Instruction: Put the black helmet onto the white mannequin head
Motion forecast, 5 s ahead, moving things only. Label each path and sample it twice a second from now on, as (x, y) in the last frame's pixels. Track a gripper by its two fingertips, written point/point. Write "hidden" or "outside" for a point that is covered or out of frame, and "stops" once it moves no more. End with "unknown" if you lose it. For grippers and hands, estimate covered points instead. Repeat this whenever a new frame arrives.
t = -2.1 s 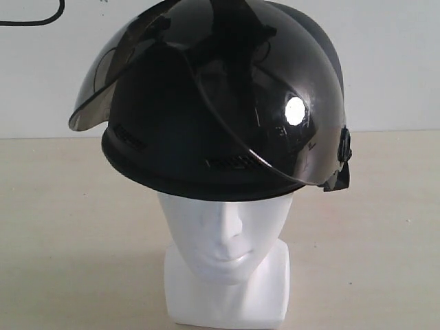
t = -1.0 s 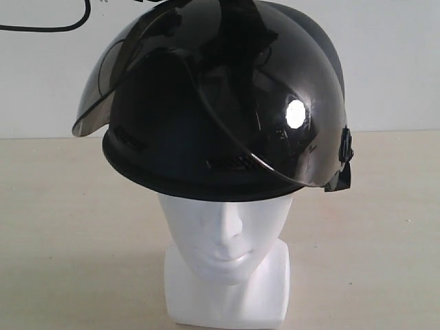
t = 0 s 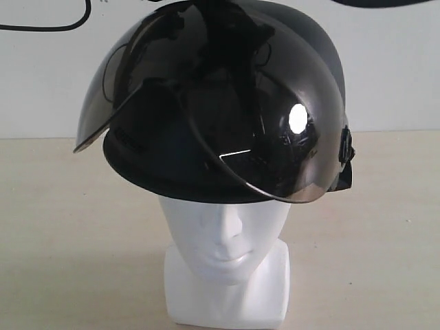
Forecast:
black helmet with tinted visor: (219, 105) (219, 115) (220, 127) (222, 136) (223, 139) (223, 139) (223, 140) (227, 139) (235, 137) (236, 136) (232, 136)
left gripper: outside outside outside outside outside outside (118, 49)/(113, 60) (122, 63)/(118, 75) (127, 86)/(123, 99) outside outside
right gripper: (199, 3)/(213, 8) (192, 16)/(207, 23) (183, 40)/(197, 49) (173, 75)/(188, 84) (214, 89)/(226, 99) (289, 87)/(296, 99) (365, 86)/(366, 99) (373, 78)/(373, 93) (349, 71)/(349, 86) outside outside

